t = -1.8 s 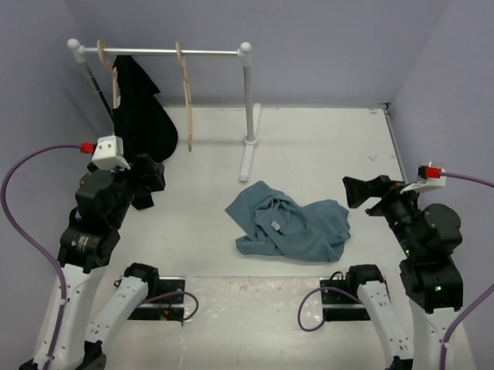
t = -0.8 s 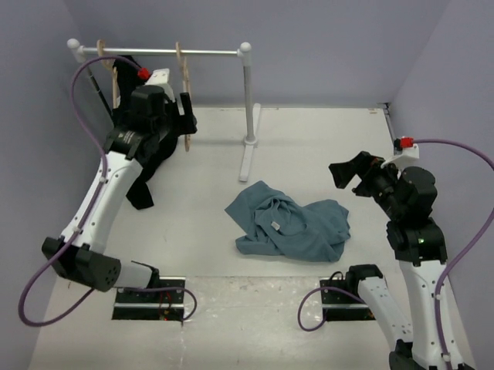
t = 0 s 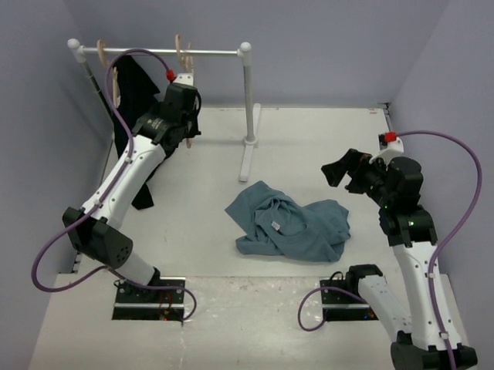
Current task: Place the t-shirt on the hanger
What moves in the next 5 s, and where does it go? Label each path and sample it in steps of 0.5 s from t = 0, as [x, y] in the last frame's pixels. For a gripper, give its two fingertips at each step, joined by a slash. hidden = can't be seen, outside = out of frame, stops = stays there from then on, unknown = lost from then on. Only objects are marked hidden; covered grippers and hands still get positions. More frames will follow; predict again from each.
beige hanger: [188, 89] [194, 120] [201, 149] [210, 143] [213, 144] [215, 145] [215, 143] [211, 142] [213, 142] [231, 150] [251, 159]
blue t-shirt: [290, 225] [290, 225] [290, 225] [290, 225] [290, 225] [290, 225] [287, 218] [293, 216] [294, 216] [297, 209] [306, 188]
robot's left gripper: [189, 127]/[189, 127] [180, 157]/[180, 157] [190, 197]/[190, 197] [194, 195]/[194, 195] [196, 196]/[196, 196] [196, 197]/[197, 197] [196, 197]/[196, 197] [194, 196]/[194, 196] [195, 196]/[196, 196] [201, 201]/[201, 201] [216, 206]/[216, 206]
robot's right gripper: [324, 167]/[348, 170] [287, 189]/[309, 188] [273, 209]/[283, 207] [275, 213]/[278, 212] [275, 211]/[283, 209] [276, 218]/[277, 217] [285, 192]/[285, 192] [312, 196]/[312, 196] [290, 193]/[308, 194] [292, 195]/[293, 195] [311, 134]/[312, 134]

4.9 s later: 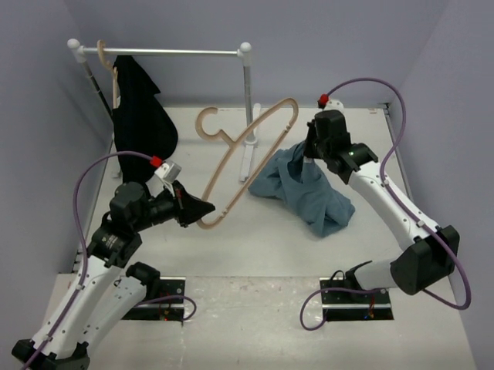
beige hanger: [246, 155] [264, 171] [276, 169] [282, 147] [284, 127] [279, 141] [279, 169] [281, 183] [285, 187] [293, 182] [298, 174]
blue t-shirt: [304, 190] [312, 183] [315, 175] [311, 166] [299, 155] [289, 167] [293, 184] [298, 189] [300, 189] [306, 191] [312, 196]
robot's left gripper: [214, 206]/[214, 206] [236, 223]/[236, 223] [246, 212]/[246, 212] [265, 197]/[265, 197] [269, 169]/[269, 169] [253, 182]/[253, 182] [243, 203]/[243, 203] [244, 214]/[244, 214] [241, 213]/[242, 213] [247, 203]/[247, 203] [241, 173]/[253, 195]
robot's right gripper: [306, 145]/[307, 145] [315, 132]/[316, 133] [312, 134]/[313, 134] [283, 128]/[283, 128] [263, 140]/[266, 138] [295, 133]/[321, 124] [282, 161]/[290, 137] [292, 182]/[297, 164] [293, 177]/[298, 160] [290, 183]/[289, 167] [291, 174]/[291, 171]

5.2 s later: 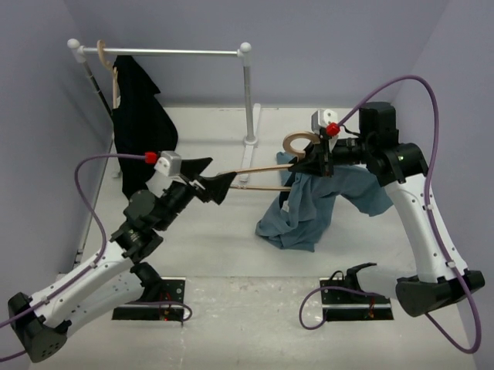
beige hanger: [298, 170] [299, 162] [299, 160] [300, 164] [302, 165] [285, 146] [287, 147] [286, 160] [290, 157] [295, 154] [298, 156]
blue t-shirt: [315, 199] [315, 198] [315, 197] [306, 197] [291, 191] [281, 172] [271, 172] [272, 183] [271, 187] [272, 188] [276, 188]
robot's left gripper: [213, 158]/[235, 172] [240, 193]/[254, 197] [269, 187]/[276, 190] [253, 180]/[253, 180] [209, 145]/[209, 145] [231, 118]/[231, 118] [238, 114]/[238, 114] [263, 141]/[264, 142] [197, 105]/[221, 113] [217, 131]/[236, 147] [211, 126]/[234, 140]
robot's right gripper: [289, 167]/[289, 164] [290, 151]/[291, 149] [289, 150]/[290, 147] [291, 153]/[292, 151] [294, 156]/[295, 153] [268, 134]/[269, 131] [275, 139]/[275, 136] [268, 160]/[267, 157] [278, 151]/[278, 148] [283, 147]/[284, 145] [286, 148]/[286, 146]

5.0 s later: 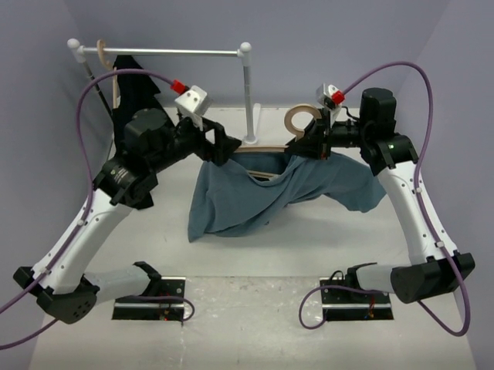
beige hanger: [298, 156] [300, 149] [299, 150] [290, 150] [270, 158] [255, 164] [255, 170] [259, 169] [263, 168] [265, 171] [265, 175]
blue t-shirt: [276, 189] [281, 183] [282, 183] [274, 183] [255, 184] [242, 186] [241, 194] [244, 198] [247, 201] [248, 203] [248, 206]
robot's left gripper: [218, 124]/[240, 141] [202, 169]/[224, 176] [210, 160]/[210, 160] [216, 148]/[216, 148] [218, 145]/[218, 145] [213, 141]/[213, 141] [202, 148]/[202, 148] [186, 153]/[198, 158] [196, 145]/[216, 157] [244, 121]/[254, 137] [269, 140]/[269, 140]
robot's right gripper: [286, 148]/[286, 146] [287, 140]/[288, 138] [288, 143]/[288, 141] [276, 146]/[276, 144] [257, 153]/[257, 151] [243, 161]/[243, 159] [242, 167]/[243, 165] [245, 170]/[245, 168] [250, 166]/[250, 164] [255, 168]/[255, 165] [257, 173]/[257, 171]

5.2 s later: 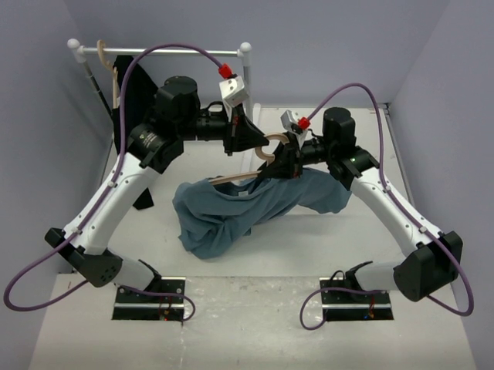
beige hanger: [266, 177] [248, 180] [242, 180] [240, 178] [238, 172] [233, 161] [204, 142] [151, 118] [170, 116] [184, 100] [182, 81]
blue t-shirt: [249, 207] [241, 207] [239, 205] [238, 203] [237, 201] [240, 192] [218, 183] [179, 174] [183, 189] [198, 174] [198, 156]
robot's left gripper: [269, 141]/[269, 141] [251, 147]/[251, 147] [241, 141]/[241, 141] [241, 141]/[241, 141] [234, 133]/[234, 133] [225, 123]/[225, 124] [207, 90]/[207, 90] [106, 77]/[106, 77] [185, 87]/[185, 87] [182, 50]/[182, 50] [174, 36]/[174, 36]
robot's right gripper: [258, 174]/[257, 171] [270, 163]/[271, 151] [294, 178]/[310, 167] [306, 164]/[307, 164] [335, 153]/[335, 153] [349, 155]/[349, 155] [339, 144]/[365, 147] [353, 122]/[383, 122] [341, 126]/[367, 125] [328, 134]/[349, 133] [320, 136]/[339, 135]

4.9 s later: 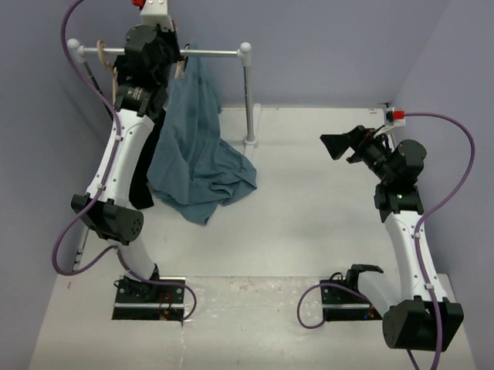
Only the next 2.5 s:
beige hanger: [181, 79] [184, 92] stops
robot's left gripper: [172, 33]/[172, 33] [175, 55]/[175, 55] [156, 74]/[186, 70] [145, 143]/[174, 139] [133, 175]/[164, 172] [132, 178]/[163, 175]
robot's right gripper: [322, 136]/[342, 134] [300, 146]/[318, 142] [251, 170]/[271, 166] [306, 145]/[336, 146] [346, 176]/[380, 179] [347, 184]/[381, 187]

